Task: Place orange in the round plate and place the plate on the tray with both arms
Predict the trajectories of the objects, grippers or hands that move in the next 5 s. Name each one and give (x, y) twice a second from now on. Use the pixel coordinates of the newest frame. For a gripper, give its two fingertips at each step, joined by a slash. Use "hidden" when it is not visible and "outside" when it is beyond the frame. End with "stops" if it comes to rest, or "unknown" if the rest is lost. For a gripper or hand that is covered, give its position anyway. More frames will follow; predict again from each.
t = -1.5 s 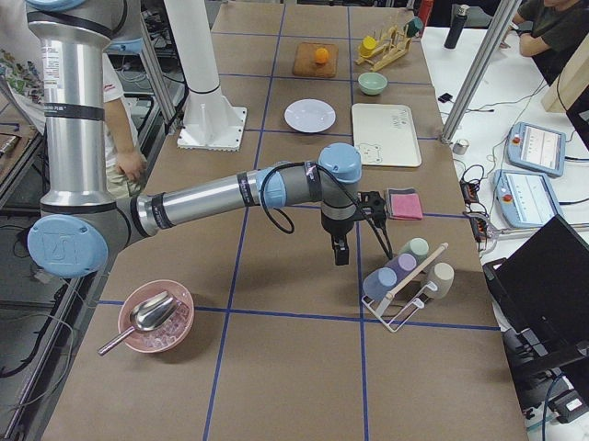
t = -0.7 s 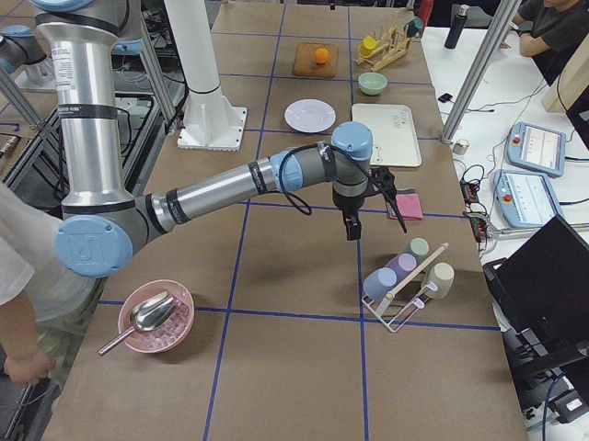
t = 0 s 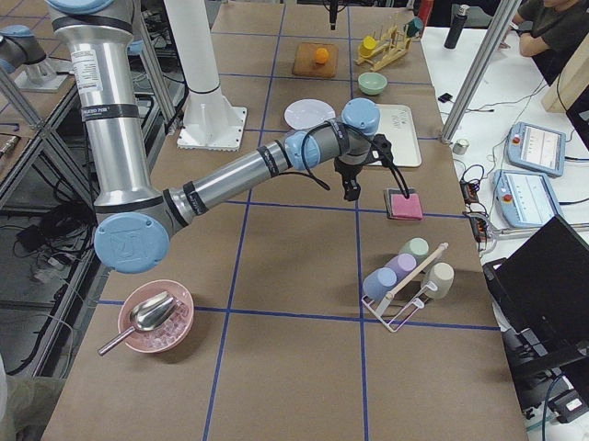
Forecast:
orange: (321, 56) (321, 56) (321, 56) (321, 56) (321, 56) (321, 56) (321, 58) (319, 72) (318, 85) (316, 96) (314, 105)
robot's left gripper: (336, 29)/(335, 38) (334, 37)/(334, 47) (331, 44)/(330, 53) (327, 49)/(327, 58) (324, 52)/(324, 62) (322, 55)/(322, 64) (323, 57)/(323, 65) (327, 61)/(328, 69) (319, 82)/(321, 90) (312, 93)/(313, 102) (311, 93)/(312, 103)
robot's right gripper: (337, 154)/(344, 180) (333, 142)/(336, 167) (330, 135)/(333, 159) (330, 134)/(332, 158) (330, 134)/(332, 158) (331, 134)/(333, 158) (333, 128)/(336, 151) (326, 116)/(329, 138) (314, 112)/(316, 133) (309, 114)/(310, 134) (308, 116)/(309, 136)

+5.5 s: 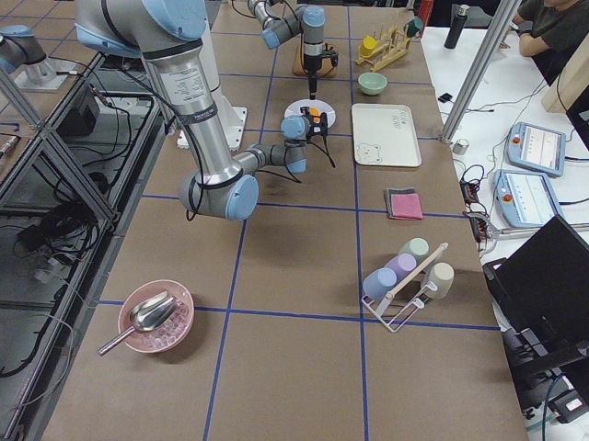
orange: (313, 114) (313, 109) (313, 105) (311, 103) (310, 102) (310, 101) (309, 100) (308, 100) (314, 97) (328, 96) (347, 98)
round white plate: (309, 116) (309, 112) (309, 109) (309, 107) (309, 105) (309, 104) (309, 103) (308, 102) (313, 99) (325, 99) (343, 100)
robot's left gripper: (311, 92)/(312, 101) (313, 90)/(314, 99) (319, 81)/(318, 90) (325, 70)/(324, 78) (327, 68)/(325, 76) (327, 67)/(325, 75) (327, 67)/(325, 75) (328, 66)/(326, 74) (328, 66)/(327, 74) (328, 65)/(327, 73) (334, 54)/(332, 61)
robot's right gripper: (309, 115)/(311, 134) (311, 112)/(312, 130) (312, 112)/(313, 124) (316, 110)/(316, 113) (316, 111)/(316, 112) (315, 111)/(315, 113) (314, 111)/(314, 112) (315, 108)/(315, 109) (318, 103)/(318, 104) (322, 100)/(322, 101) (336, 98)/(336, 99)

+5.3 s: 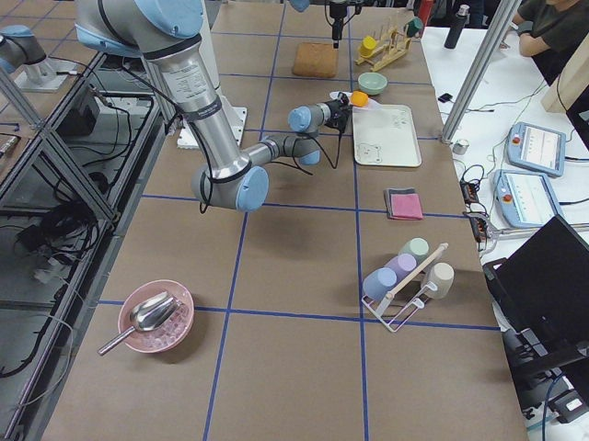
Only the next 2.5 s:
orange: (359, 98) (371, 109) (383, 119) (388, 127) stops
round white plate: (355, 101) (368, 112) (380, 124) (386, 132) stops
robot's left gripper: (339, 43)/(335, 51) (340, 39)/(337, 47) (340, 39)/(337, 47) (341, 38)/(337, 46) (341, 37)/(338, 45) (340, 23)/(335, 32)
robot's right gripper: (350, 103)/(349, 104) (363, 117)/(363, 118) (372, 127)/(372, 128) (379, 124)/(375, 135) (370, 115)/(366, 135) (365, 123)/(367, 140)

